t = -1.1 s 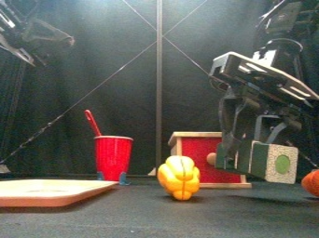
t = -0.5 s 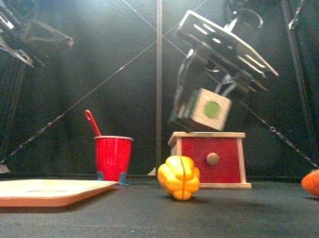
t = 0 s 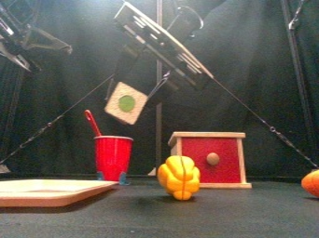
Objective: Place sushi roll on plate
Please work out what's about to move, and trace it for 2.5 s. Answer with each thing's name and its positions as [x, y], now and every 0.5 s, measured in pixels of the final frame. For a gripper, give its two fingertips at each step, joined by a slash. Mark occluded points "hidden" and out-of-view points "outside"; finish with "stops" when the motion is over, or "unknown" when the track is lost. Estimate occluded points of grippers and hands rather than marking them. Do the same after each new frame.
toy sushi roll: [127, 103] [108, 128] [89, 153] [69, 176] [60, 176] [56, 176]
beige rectangular plate: [44, 192] [44, 192] [44, 192] [41, 192] [36, 193] [34, 193]
right gripper: [107, 101]/[141, 106] [91, 122]/[125, 130] [76, 143]/[109, 154] [58, 152]/[94, 168] [47, 153]/[84, 171] [44, 156]/[80, 173]

